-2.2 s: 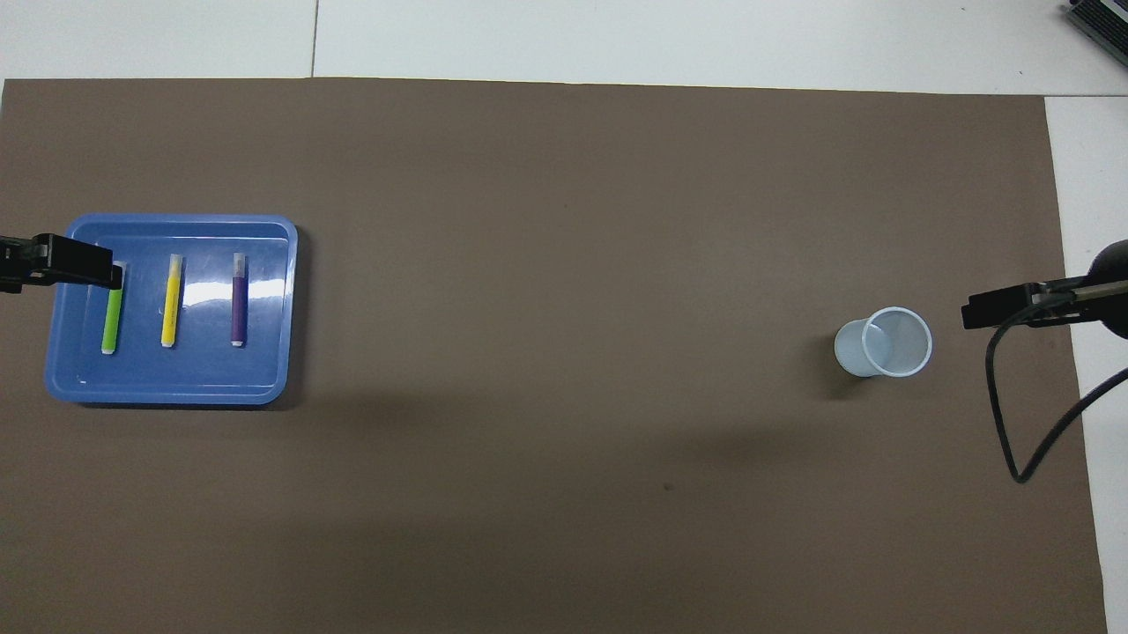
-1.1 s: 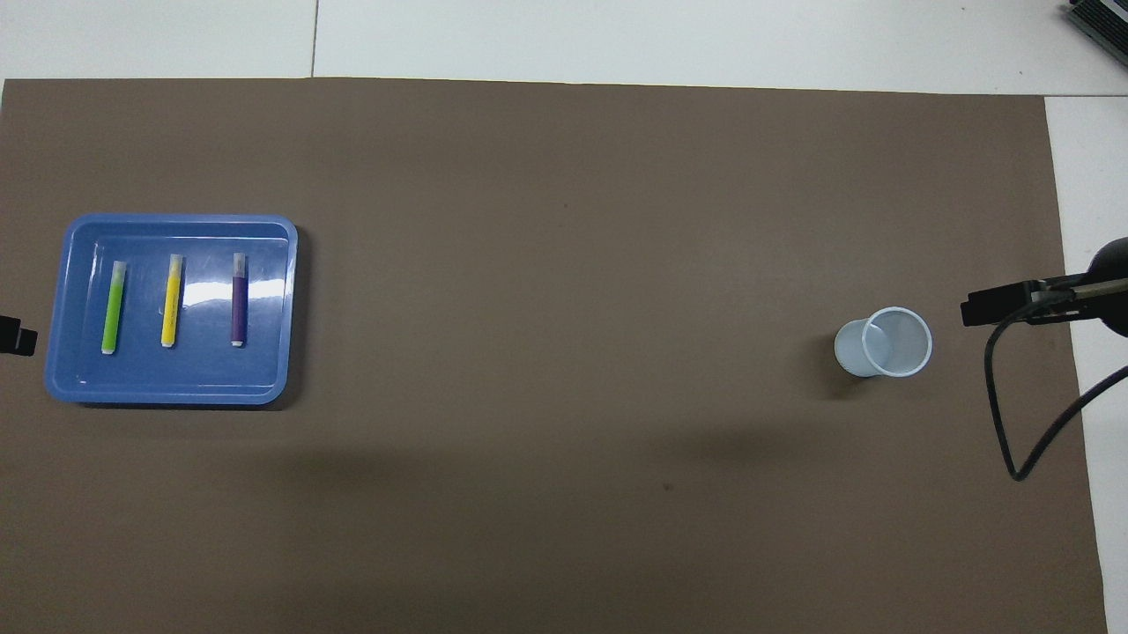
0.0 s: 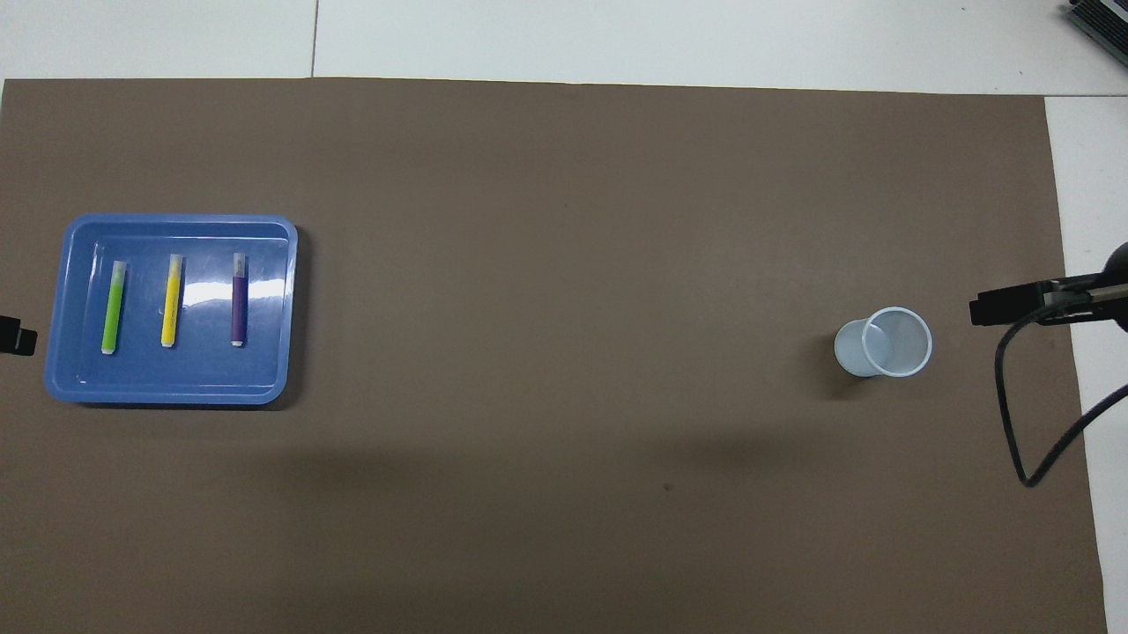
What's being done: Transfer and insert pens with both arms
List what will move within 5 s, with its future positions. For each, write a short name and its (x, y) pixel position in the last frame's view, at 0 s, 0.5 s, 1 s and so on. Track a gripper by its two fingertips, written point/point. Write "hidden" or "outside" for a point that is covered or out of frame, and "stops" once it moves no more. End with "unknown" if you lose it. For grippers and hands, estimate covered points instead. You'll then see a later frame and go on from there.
robot's left gripper: (22, 342)/outside (22, 342)/outside (22, 342)/outside (22, 342)/outside (22, 342)/outside (22, 342)/outside (22, 342)/outside (22, 343)/outside (88, 366)/outside (68, 346)/outside (122, 338)/(34, 344)
robot's right gripper: (1076, 305)/(980, 312) (1123, 311)/(1018, 319) (1124, 311)/(1019, 319) (1125, 311)/(1020, 319) (1125, 311)/(1020, 319) (1124, 312)/(1019, 320) (1122, 315)/(1017, 323) (1123, 329)/(1019, 337) (1109, 332)/(1005, 342) (1109, 333)/(1005, 343) (1102, 339)/(999, 349)

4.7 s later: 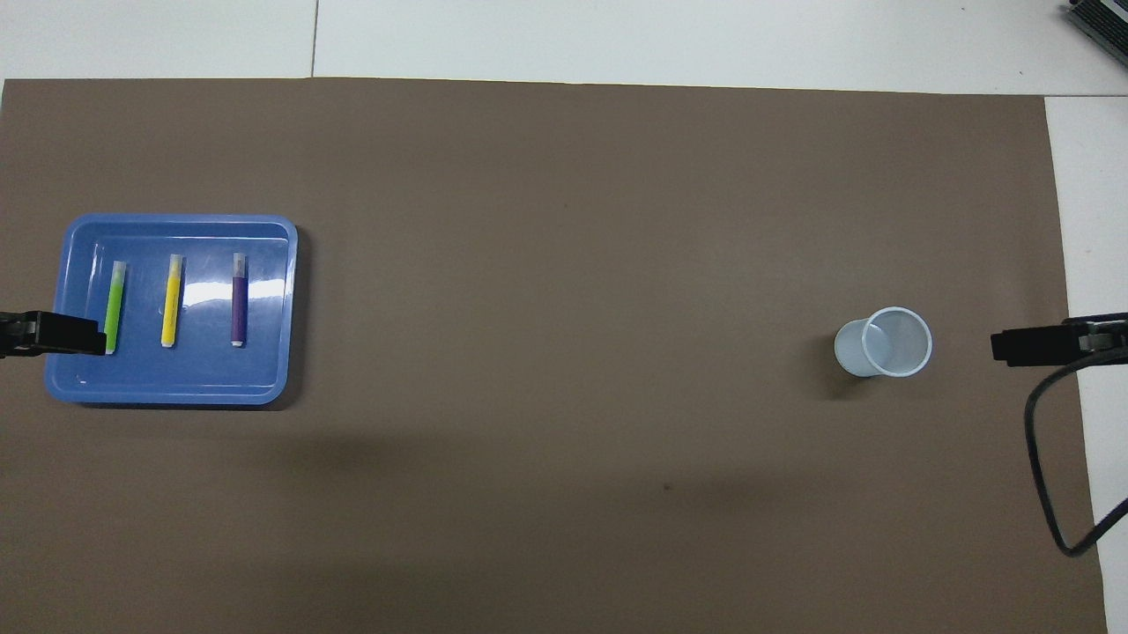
purple pen: (240, 299) (240, 299) (240, 299) (240, 299) (240, 299) (240, 299) (240, 299) (240, 299) (236, 301) (232, 300) (211, 293)
robot's left gripper: (96, 343)/(2, 347) (141, 320)/(56, 331) (178, 284)/(101, 294) (205, 279)/(134, 290) (232, 271)/(167, 284) (247, 275)/(183, 287) (256, 277)/(197, 288) (255, 278)/(210, 286) (242, 278)/(231, 280) (236, 279)/(225, 282) (209, 269)/(197, 275)
robot's right gripper: (1105, 336)/(1001, 346) (1102, 341)/(999, 351) (1095, 342)/(994, 357) (1093, 343)/(992, 359) (1061, 349)/(964, 366) (995, 347)/(902, 363) (948, 335)/(860, 348) (933, 334)/(844, 346) (915, 330)/(828, 341) (907, 326)/(821, 337) (870, 330)/(785, 331)

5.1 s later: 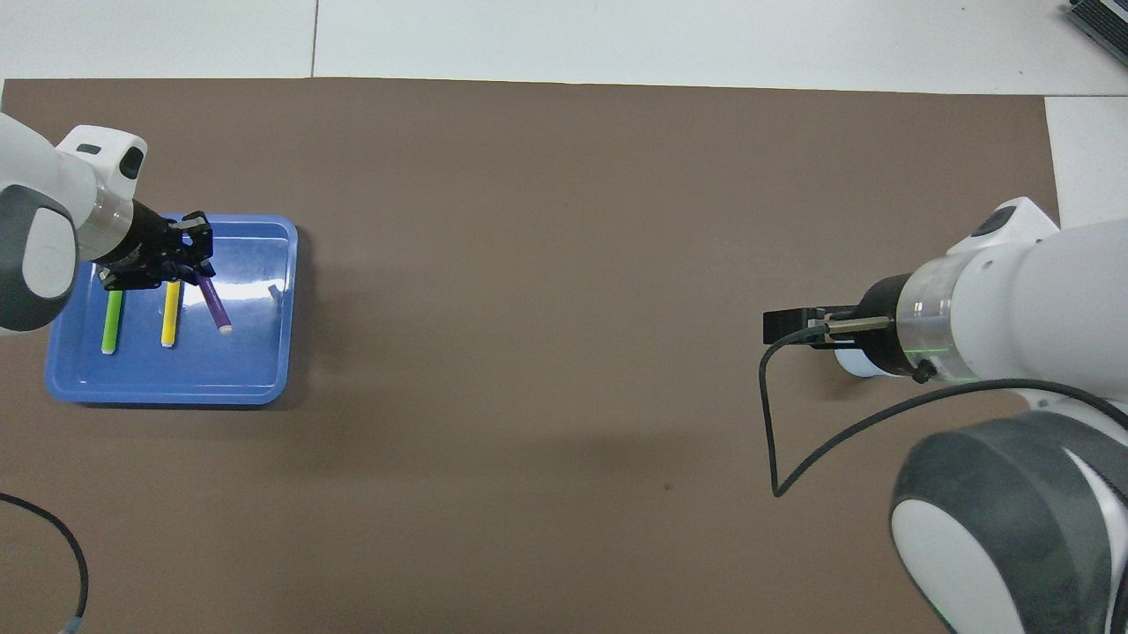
purple pen: (208, 292) (273, 289) (378, 287) (465, 302) (498, 317) (519, 324) (507, 315) (493, 310) (493, 314) (497, 315) (508, 308)
robot's left gripper: (207, 269)/(196, 275) (268, 272)/(260, 284) (345, 270)/(343, 285) (441, 296)/(440, 310) (478, 314)/(478, 329) (497, 319)/(497, 334) (489, 303)/(489, 318) (466, 302)/(465, 317) (472, 306)/(472, 320) (475, 306)/(474, 321) (490, 299)/(490, 313)
robot's right gripper: (856, 331)/(771, 330) (769, 329)/(693, 306) (672, 324)/(604, 286) (603, 336)/(529, 315) (596, 329)/(520, 323) (579, 296)/(503, 293) (575, 318)/(507, 317) (566, 314)/(513, 313) (555, 313)/(520, 312) (545, 311)/(523, 311) (554, 304)/(535, 303)

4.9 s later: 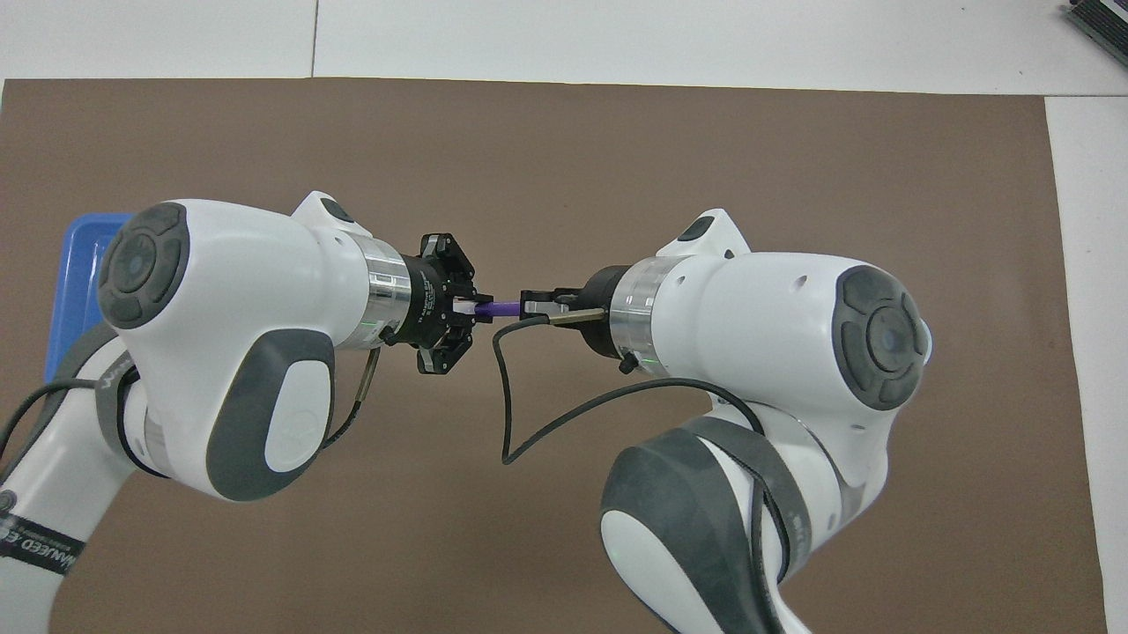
purple pen: (504, 308) (519, 308) (529, 308) hidden (516, 306) hidden hidden hidden hidden (936, 345) (931, 347)
robot's left gripper: (485, 299)/(485, 314) (499, 298)/(499, 313) (504, 296)/(504, 310) (530, 277)/(527, 356) (486, 259)/(488, 345) (346, 200)/(366, 284) (231, 196)/(229, 281) (199, 239)/(154, 302) (193, 274)/(128, 305) (193, 283)/(127, 293) (201, 283)/(139, 288)
robot's right gripper: (553, 304)/(532, 303) (562, 305)/(543, 303) (565, 303)/(546, 301) (531, 303)/(515, 302) (531, 302)/(515, 301) (628, 300)/(613, 301) (764, 319)/(747, 321) (869, 327)/(851, 329) (920, 340)/(902, 343) (960, 335)/(942, 338) (952, 337)/(935, 340)

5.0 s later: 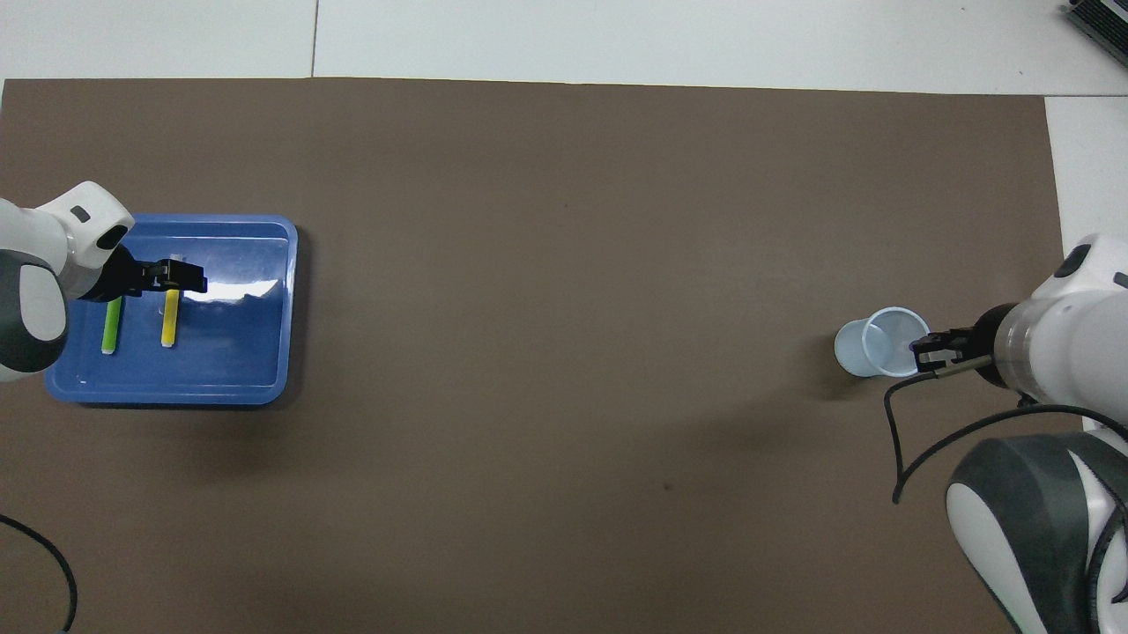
purple pen: (931, 347) (924, 347) (916, 347) (906, 349) (895, 350) (885, 346) (875, 338) hidden (901, 329) (895, 329) hidden
yellow pen: (171, 299) (171, 299) (172, 299) (181, 299) (181, 298) (208, 309) (257, 330) (324, 346) (393, 352) (466, 353) (557, 356)
robot's left gripper: (201, 283)/(139, 288) (205, 296)/(146, 301) (199, 302)/(157, 305) (187, 301)/(176, 301) (191, 301)/(180, 303) (200, 307)/(189, 312) (267, 330)/(257, 340) (349, 340)/(340, 352) (402, 343)/(395, 357) (476, 337)/(473, 352) (568, 343)/(567, 359)
robot's right gripper: (952, 337)/(935, 340) (943, 339)/(927, 342) (934, 339)/(919, 342) (927, 342)/(912, 345) (924, 343)/(906, 346) (944, 340)/(889, 350) (925, 337)/(866, 349) (884, 333)/(837, 347) (803, 332)/(766, 341) (750, 343)/(719, 353) (704, 355)/(677, 366)

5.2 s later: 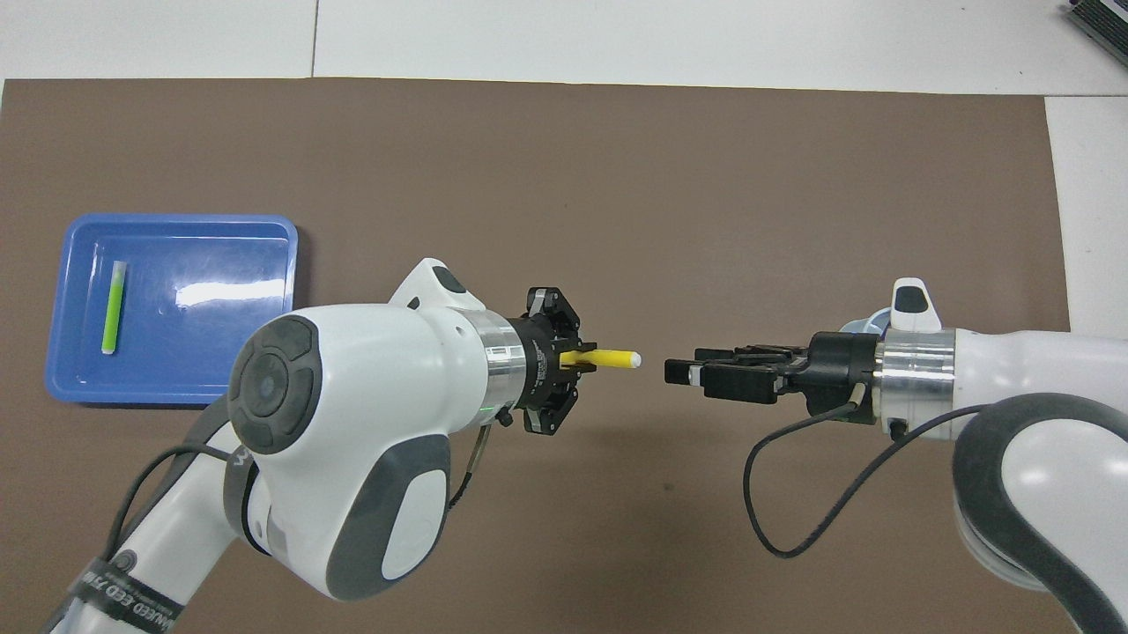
yellow pen: (596, 358) (636, 367) (643, 370) (643, 368) (644, 369) (650, 375) (707, 369) (833, 359) (922, 363) (955, 371) (953, 375)
robot's left gripper: (592, 346)/(591, 362) (623, 354)/(623, 370) (627, 356)/(627, 372) (628, 354)/(627, 370) (628, 355)/(628, 371) (632, 343)/(631, 394) (563, 294)/(566, 378) (387, 268)/(360, 343) (293, 260)/(249, 324) (272, 272)/(217, 327) (159, 299)/(87, 327)
robot's right gripper: (692, 361)/(664, 373) (676, 365)/(652, 377) (668, 367)/(650, 377) (656, 367)/(649, 370) (656, 368)/(649, 371) (675, 377)/(667, 381) (740, 368)/(730, 374) (862, 351)/(850, 358) (951, 361)/(937, 367) (982, 367)/(968, 374) (977, 370)/(963, 376)

